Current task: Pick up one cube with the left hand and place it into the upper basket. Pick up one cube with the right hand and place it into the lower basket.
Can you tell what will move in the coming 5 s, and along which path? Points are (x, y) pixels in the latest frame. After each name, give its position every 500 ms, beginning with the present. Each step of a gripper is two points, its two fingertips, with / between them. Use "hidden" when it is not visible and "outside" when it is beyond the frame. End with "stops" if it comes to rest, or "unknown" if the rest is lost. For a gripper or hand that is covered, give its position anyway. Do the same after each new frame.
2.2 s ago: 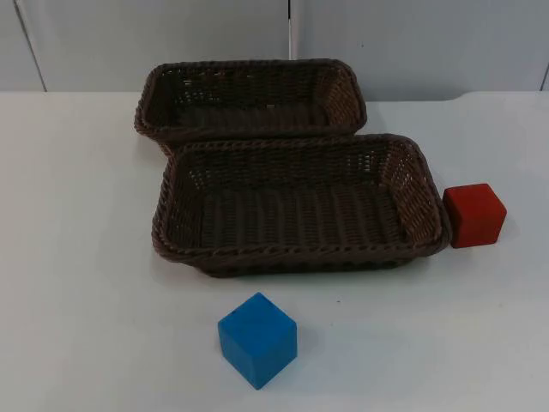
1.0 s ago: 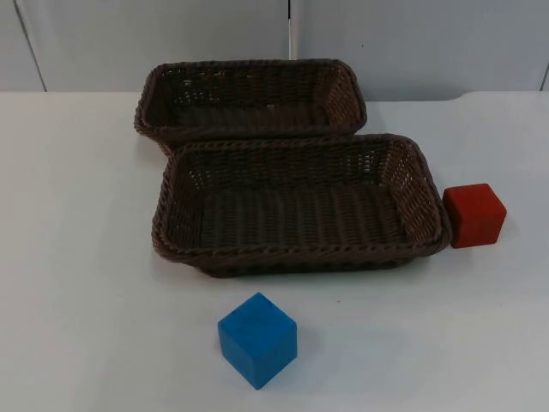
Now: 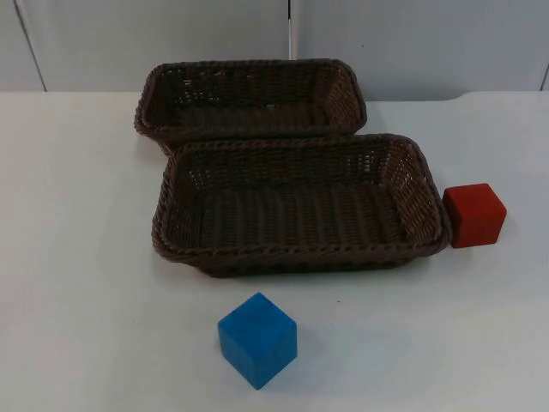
left gripper: outside outside outside outside (130, 18)/(230, 10) (208, 35)/(302, 43) (372, 71)/(442, 48) (483, 133)/(528, 99) (509, 197)/(547, 176) (503, 226)/(543, 206) (493, 237)/(535, 217)

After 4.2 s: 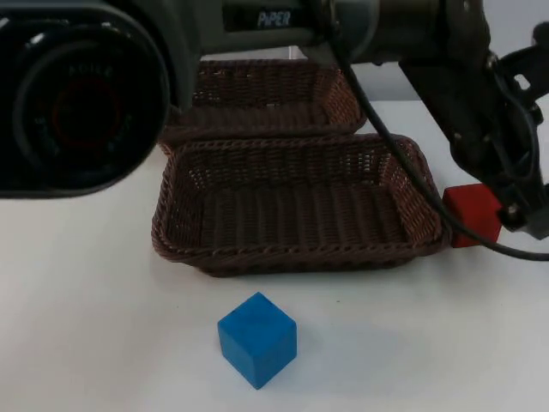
red cube: (474, 215) (474, 215) (474, 215) (475, 216) (479, 220) (482, 224) (486, 209) (517, 88) (441, 58) (375, 18) (285, 3)
left gripper: (510, 220)/(547, 200) (499, 230)/(539, 211) (489, 241)/(531, 221) (479, 249)/(524, 229) (475, 243)/(518, 221) (470, 238)/(512, 213) (473, 215)/(516, 190) (518, 73)/(542, 50) (461, 58)/(433, 30) outside outside

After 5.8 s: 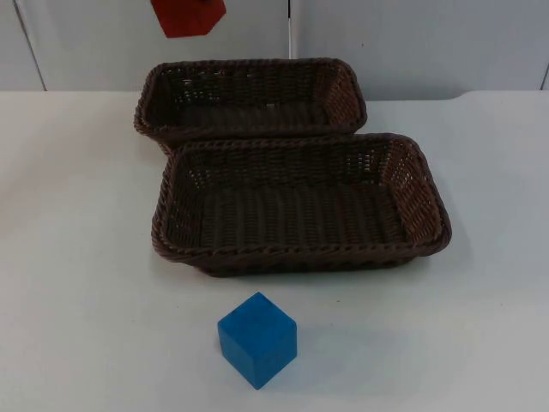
red cube: (188, 7) (203, 24) (220, 75) (230, 107) (233, 112) stops
left gripper: outside outside (224, 70)/(221, 52) (229, 106)/(230, 85) (232, 115)/(233, 86) outside outside outside outside outside outside

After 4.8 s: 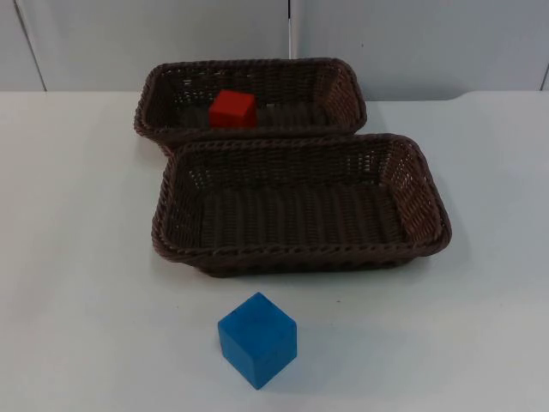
right gripper: outside outside outside outside outside outside outside outside outside (425, 316)/(350, 251) (380, 333)/(311, 274)

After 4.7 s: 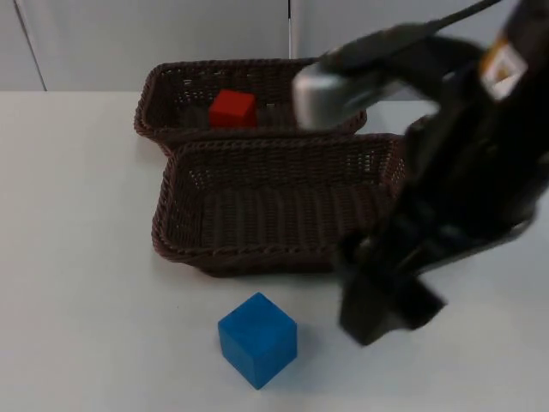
blue cube: (257, 340) (257, 340) (257, 340) (262, 335) (269, 328) (258, 240) (271, 230) (293, 213) (358, 166) (349, 155) (319, 167)
right gripper: (425, 316)/(350, 251) (349, 345)/(286, 289) (272, 375)/(221, 327) (255, 374)/(211, 333) (276, 353)/(237, 317) (274, 260)/(225, 220) (287, 248)/(238, 207) (309, 228)/(261, 187) (367, 172)/(330, 136) (351, 161)/(327, 126) (313, 168)/(300, 133)

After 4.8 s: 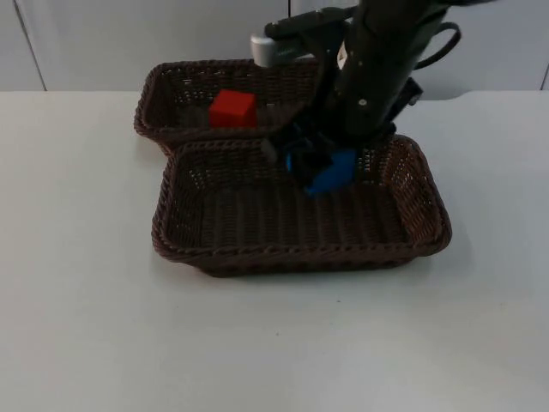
blue cube: (321, 161) (316, 175) (311, 189) (305, 203) stops
right gripper: (316, 170)/(304, 136) (310, 165)/(296, 130) (304, 160)/(288, 124) (298, 154)/(280, 118) (336, 91)/(303, 77) (374, 28)/(326, 36) outside outside outside outside outside

